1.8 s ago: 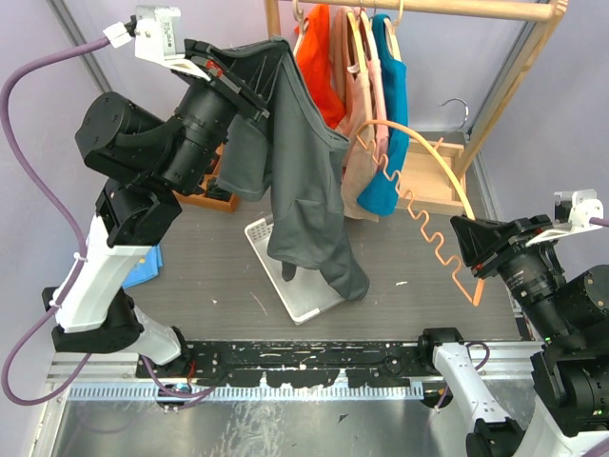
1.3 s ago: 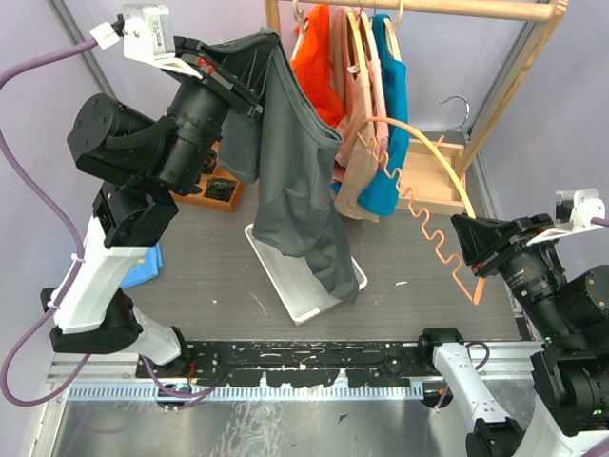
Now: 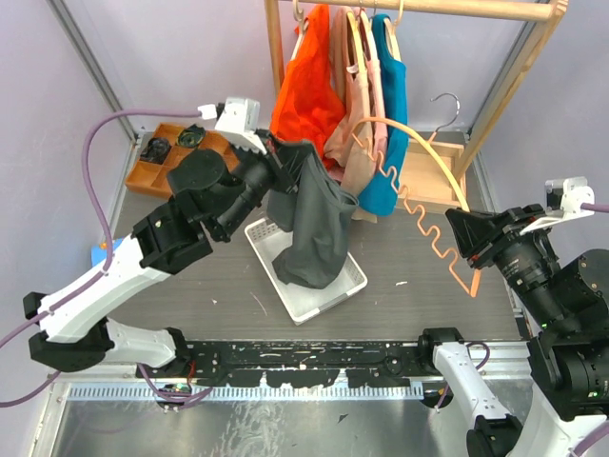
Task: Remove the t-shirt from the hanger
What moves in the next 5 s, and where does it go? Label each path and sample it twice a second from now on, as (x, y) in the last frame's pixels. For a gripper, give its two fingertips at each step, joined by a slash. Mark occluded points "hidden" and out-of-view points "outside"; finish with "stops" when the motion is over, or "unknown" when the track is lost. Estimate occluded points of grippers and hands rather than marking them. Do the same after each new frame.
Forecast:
grey t-shirt: (313, 221) (310, 250) (311, 266) stops
orange wavy hanger: (427, 185) (428, 179) (449, 165) (494, 154) (491, 150) (475, 119) (468, 105) (467, 91) (473, 82) stops
robot's left gripper: (309, 145)/(309, 145) (306, 192)/(306, 192) (315, 222)/(315, 222) (289, 223)/(321, 227) (281, 194)/(319, 196) (275, 167)/(317, 176) (267, 149)/(309, 159) (270, 139)/(312, 147) (262, 124)/(304, 131) (252, 112)/(294, 116) (252, 111)/(293, 115)
robot's right gripper: (451, 205)/(456, 205) (449, 205)/(453, 204) (475, 192)/(480, 191) (510, 187)/(516, 188) (503, 172)/(507, 174) (483, 128)/(487, 130) (472, 103)/(476, 105) (471, 103)/(476, 104) (475, 90)/(479, 92) (472, 88)/(477, 90) (477, 94)/(481, 95)

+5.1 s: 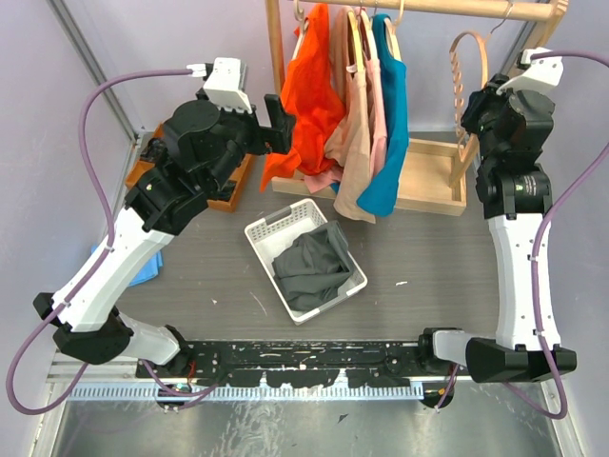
orange wavy hanger: (472, 88) (472, 85) (467, 79) (465, 77) (465, 77) (466, 78) (473, 79) (477, 82) (470, 84) (470, 86) (476, 83)
teal t-shirt: (385, 129) (385, 129) (385, 129) (385, 129) (385, 129) (385, 129) (386, 128) (386, 128) (389, 127) (398, 119) (404, 126)
cream hanger: (393, 46) (393, 46) (393, 46) (393, 46) (393, 46) (393, 46) (393, 45) (395, 45) (398, 46) (410, 40) (417, 53)
robot's left gripper: (251, 111)/(293, 115) (252, 111)/(293, 115) (255, 116)/(295, 119) (257, 117)/(297, 122) (252, 114)/(292, 117) (248, 111)/(287, 114) (245, 110)/(285, 113) (245, 110)/(284, 112) (244, 109)/(283, 112) (247, 110)/(286, 112) (270, 99)/(306, 101)
robot's right gripper: (476, 96)/(481, 97) (475, 94)/(497, 101) (472, 68)/(496, 72) (426, 76)/(445, 79) (406, 67)/(425, 70) (390, 72)/(408, 75) (382, 73)/(398, 76) (391, 78)/(398, 79) (394, 75)/(401, 76) (406, 63)/(413, 64) (411, 87)/(418, 87)

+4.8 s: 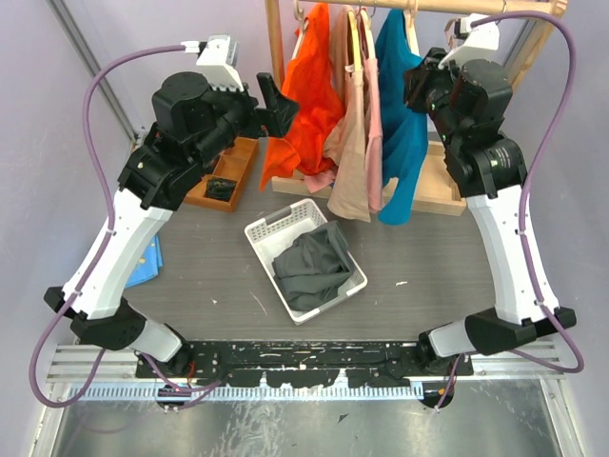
orange wavy hanger: (474, 84) (480, 83) (484, 80) (482, 78) (487, 78) (483, 80) (478, 81) stops
teal t-shirt: (401, 119) (413, 143) (426, 185) (428, 208) (427, 216) (427, 217) (426, 217) (427, 218) stops
cream hanger: (411, 45) (429, 71) (449, 120) (447, 144) (444, 154) (443, 154) (441, 154) (449, 151) (453, 152) (449, 156) (441, 158)
robot's left gripper: (258, 101)/(296, 103) (294, 93)/(327, 95) (368, 112)/(406, 120) (384, 131)/(422, 139) (391, 126)/(429, 131) (400, 131)/(426, 134) (417, 132)/(417, 132) (432, 144)/(432, 144) (429, 156)/(453, 168) (424, 131)/(457, 155) (431, 111)/(462, 135)
robot's right gripper: (407, 74)/(414, 74) (429, 115)/(436, 116) (449, 165)/(456, 165) (451, 193)/(457, 192) (447, 197)/(454, 196) (447, 197)/(453, 197) (446, 197)/(452, 196) (450, 191)/(457, 190) (454, 194)/(461, 194) (445, 199)/(451, 198) (441, 199)/(448, 199)

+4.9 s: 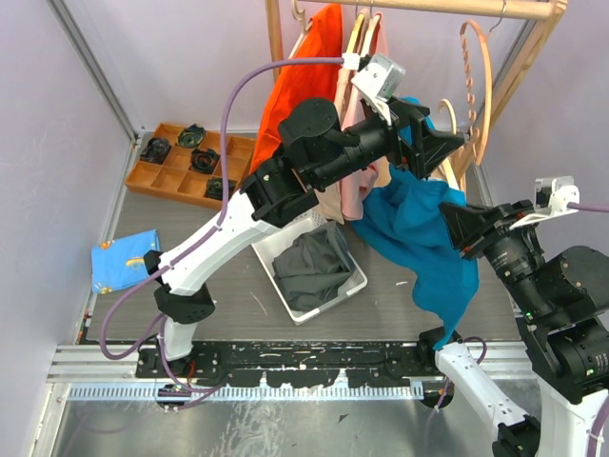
orange wavy hanger: (478, 82) (472, 81) (480, 83) (479, 84) (490, 85) (488, 76) (483, 80) (475, 83) (474, 84) (476, 84) (481, 82)
teal t-shirt: (423, 221) (422, 222) (422, 224) (400, 224) (404, 190) (402, 200) (399, 209) stops
cream hanger: (442, 158) (438, 156) (438, 154) (419, 156) (414, 153) (415, 158) (416, 163) (414, 159) stops
robot's left gripper: (429, 112)/(462, 137) (441, 120)/(463, 135) (449, 124)/(449, 124) (428, 112)/(428, 112) (415, 93)/(415, 93) (416, 93)/(416, 93) (425, 116)/(425, 116) (421, 106)/(421, 106) (421, 104)/(421, 104) (425, 107)/(425, 107) (426, 107)/(426, 107)
robot's right gripper: (442, 200)/(448, 199) (438, 197)/(444, 196) (434, 195)/(440, 195) (431, 220)/(448, 218) (427, 245)/(441, 243) (424, 233)/(437, 231) (406, 178)/(414, 182) (399, 178)/(405, 183) (394, 181)/(398, 184) (392, 180)/(395, 183) (388, 178)/(390, 181)

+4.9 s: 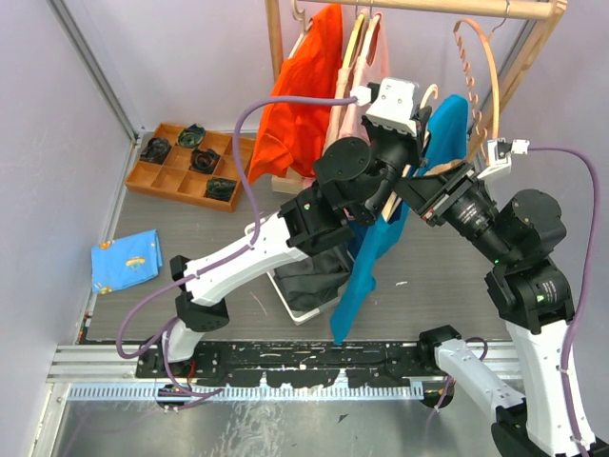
teal t-shirt: (395, 210) (396, 204) (392, 199) (381, 191) (374, 185) (372, 184) (370, 181) (372, 179) (373, 176) (371, 177) (368, 177)
cream hanger: (416, 157) (416, 156) (408, 150) (390, 134) (380, 119) (378, 111) (376, 104) (380, 102) (383, 100) (383, 110) (382, 120)
robot's left gripper: (426, 107)/(426, 107) (425, 104)/(426, 105) (370, 112)/(412, 124) (304, 130)/(344, 142) (303, 179)/(338, 196) (309, 200)/(344, 219) (306, 215)/(340, 233) (315, 227)/(346, 244) (325, 234)/(331, 238) (309, 254)/(309, 254) (311, 259)/(311, 259)
robot's right gripper: (388, 179)/(391, 181) (388, 177)/(388, 178) (383, 180)/(383, 181) (364, 162)/(364, 162) (355, 137)/(355, 137) (354, 133)/(355, 134) (355, 128)/(356, 129) (361, 123)/(361, 123) (363, 119)/(363, 120) (365, 107)/(366, 108) (362, 104)/(362, 105)

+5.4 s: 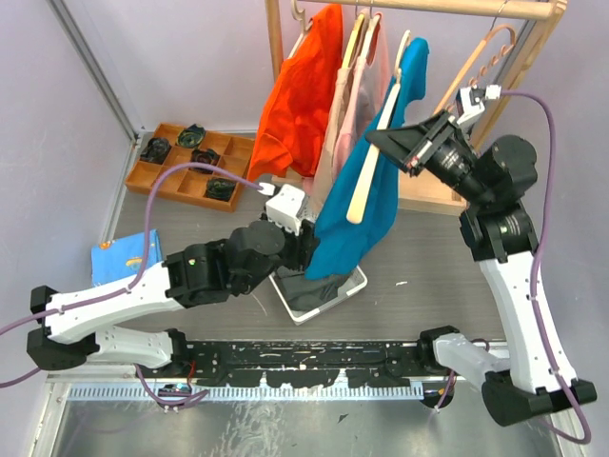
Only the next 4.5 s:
teal t-shirt: (365, 178) (362, 193) (359, 208) (358, 214) stops
cream hanger: (382, 129) (379, 150) (377, 170) (374, 179) (371, 185) (371, 186) (370, 184) stops
robot's left gripper: (300, 229)/(319, 238) (295, 166)/(325, 176) (331, 133)/(363, 146) (334, 138)/(365, 150) (324, 147)/(354, 158) (329, 145)/(358, 156) (340, 142)/(368, 152) (357, 142)/(365, 145) (357, 137)/(361, 138) (357, 144)/(370, 150)
robot's right gripper: (369, 134)/(369, 135) (364, 163)/(365, 163) (365, 181)/(365, 181) (362, 194)/(362, 195) (360, 194)/(360, 195) (360, 194)/(360, 194) (360, 193)/(360, 193) (358, 189)/(359, 189) stops

